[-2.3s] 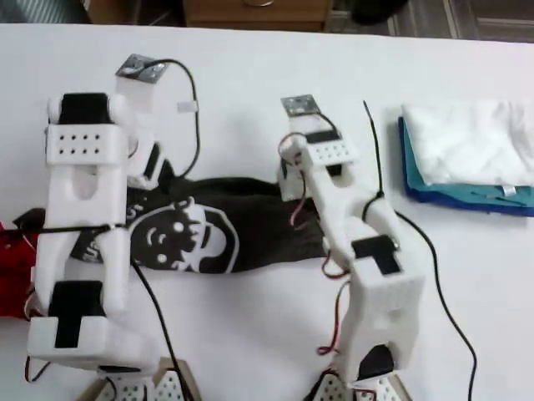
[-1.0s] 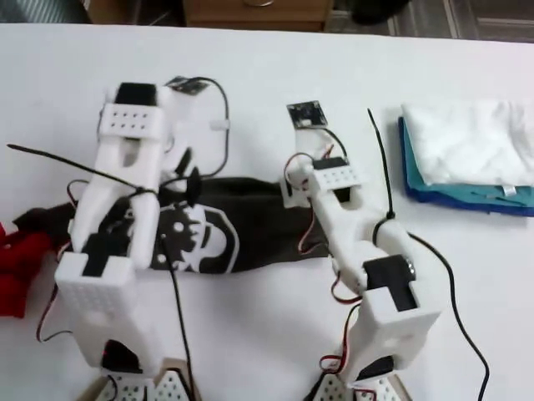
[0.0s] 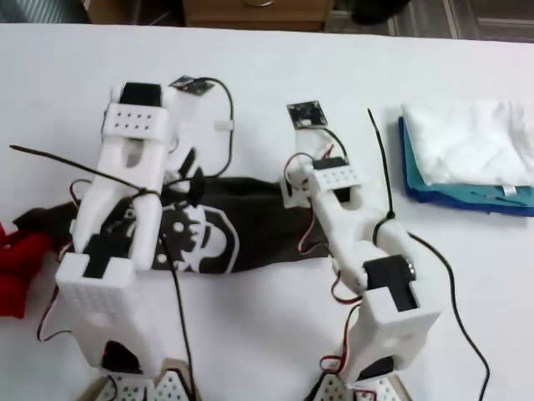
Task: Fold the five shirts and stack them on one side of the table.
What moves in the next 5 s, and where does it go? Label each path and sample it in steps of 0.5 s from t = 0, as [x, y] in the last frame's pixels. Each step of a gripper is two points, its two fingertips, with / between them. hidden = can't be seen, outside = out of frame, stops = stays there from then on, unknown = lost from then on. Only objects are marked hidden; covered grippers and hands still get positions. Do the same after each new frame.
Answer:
black printed shirt: [190, 225] [190, 225] [190, 225] [190, 225] [190, 225] [190, 224] [190, 224] [189, 217] [188, 226] [187, 237] [184, 241]
left gripper: [196, 205]/[200, 170] [196, 205]/[200, 170] [196, 205]/[200, 170] [194, 203]/[198, 173] [187, 198]/[192, 183] [177, 190]/[181, 184] [161, 177]/[164, 172] [142, 148]/[145, 143] [104, 195]/[108, 189] [81, 246]/[83, 240] [80, 257]/[81, 251]
right gripper: [305, 193]/[310, 190] [305, 193]/[310, 190] [305, 193]/[310, 190] [305, 193]/[310, 190] [305, 193]/[310, 190] [305, 193]/[310, 190] [305, 193]/[310, 190] [305, 193]/[310, 190] [313, 166]/[334, 162] [264, 164]/[291, 155] [229, 183]/[245, 174]

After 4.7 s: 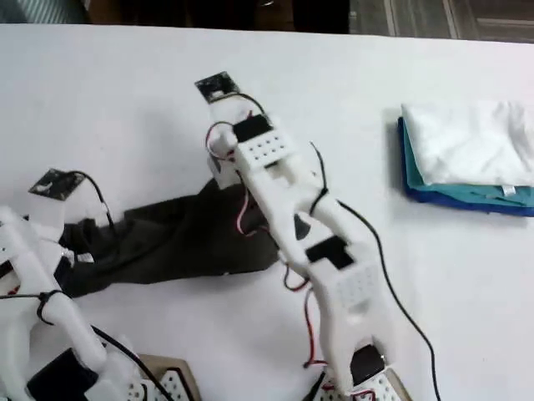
black printed shirt: [185, 240] [182, 243] [186, 208] [189, 176] [183, 194] [177, 213] [174, 214] stops
left gripper: [79, 257]/[81, 251] [80, 257]/[82, 251] [86, 196]/[88, 190] [92, 144]/[95, 136] [96, 189]/[96, 176] [99, 235]/[96, 215] [97, 229]/[86, 201] [111, 241]/[100, 210] [105, 249]/[93, 220] [102, 260]/[90, 232] [97, 269]/[83, 240]
right gripper: [228, 173]/[253, 160] [231, 189]/[240, 183] [273, 122]/[280, 119] [312, 62]/[322, 60] [301, 115]/[320, 109] [289, 168]/[319, 158] [284, 178]/[313, 167] [283, 181]/[311, 169] stops

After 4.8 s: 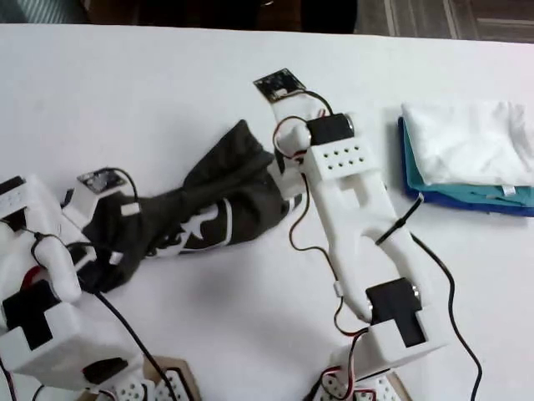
black printed shirt: [174, 216] [168, 218] [162, 221] [162, 221] [162, 221] [162, 221] [162, 221] [161, 219] [159, 221] [162, 220] [170, 210]
left gripper: [106, 270]/[93, 241] [83, 267]/[68, 238] [74, 281]/[54, 251] [75, 288]/[55, 260] [80, 295]/[64, 273] [81, 292]/[71, 277] [78, 284]/[75, 278] [69, 274]/[67, 268] [68, 284]/[66, 278] [72, 288]/[70, 282] [80, 272]/[78, 266]
right gripper: [283, 183]/[310, 171] [283, 183]/[310, 171] [283, 183]/[310, 171] [283, 183]/[310, 171] [283, 183]/[310, 171] [283, 183]/[310, 171] [282, 178]/[310, 167] [279, 166]/[308, 155] [234, 146]/[258, 134] [231, 144]/[247, 135] [267, 121]/[273, 118]

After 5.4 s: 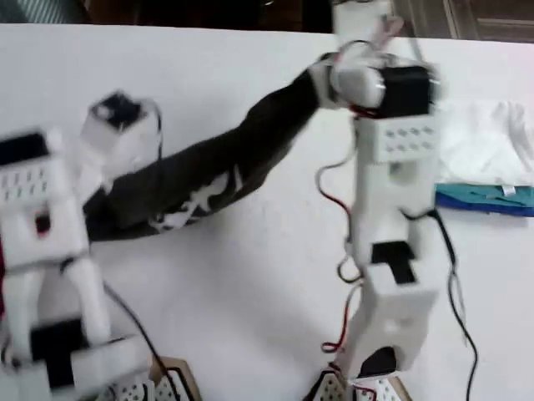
black printed shirt: [180, 179] [205, 206] [211, 220] [217, 235] [215, 235] [215, 231] [235, 206] [213, 223] [227, 232] [227, 232] [230, 218]
left gripper: [101, 206]/[99, 199] [115, 185]/[113, 178] [115, 219]/[112, 213] [114, 254]/[111, 247] [114, 254]/[111, 247] [114, 254]/[111, 247] [128, 206]/[125, 199] [125, 224]/[123, 217] [121, 226]/[118, 220] stops
right gripper: [331, 66]/[339, 64] [360, 160]/[367, 158] [356, 196]/[370, 187] [353, 231]/[374, 216] [324, 254]/[348, 244] [336, 225]/[344, 221] [350, 138]/[358, 135] [326, 258]/[341, 252] [348, 222]/[370, 207] [327, 229]/[349, 221] [345, 202]/[351, 200]

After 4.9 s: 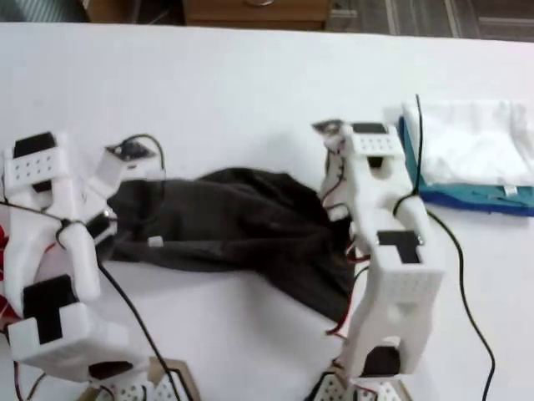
black printed shirt: [227, 232] [234, 193] [231, 189] [234, 199] [231, 193] [227, 179] [218, 189] [223, 186] [222, 185] [221, 185] [218, 183]
left gripper: [121, 227]/[118, 221] [120, 221]/[118, 215] [117, 211]/[114, 205] stops
right gripper: [337, 233]/[344, 231] [355, 151]/[364, 149] [355, 154]/[370, 151] [365, 189]/[377, 187] [346, 152]/[355, 150] [325, 95]/[334, 93] [280, 135]/[300, 129] [328, 128]/[350, 127] [319, 156]/[337, 154] [307, 181]/[322, 177] [303, 169]/[323, 165]

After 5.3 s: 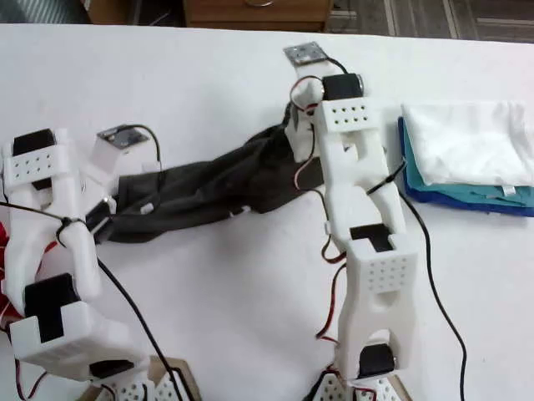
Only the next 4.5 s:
black printed shirt: [217, 181] [216, 182] [216, 182] [214, 181] [223, 175] [242, 170] [260, 174] [280, 205] [294, 264] [286, 251]
left gripper: [118, 215]/[116, 208] [118, 215]/[116, 208] [118, 215]/[116, 208] [122, 212]/[120, 206] [135, 189]/[132, 183] [137, 165]/[132, 160] [89, 162]/[80, 159] [54, 176]/[42, 173] [26, 206]/[13, 202] [16, 186]/[2, 183]
right gripper: [301, 161]/[325, 156] [309, 184]/[327, 179] [311, 181]/[321, 178] [321, 159]/[327, 157] [351, 111]/[358, 109] [403, 62]/[412, 61] [456, 44]/[467, 42] [498, 80]/[512, 78] [518, 183]/[532, 180] [517, 139]/[532, 135]

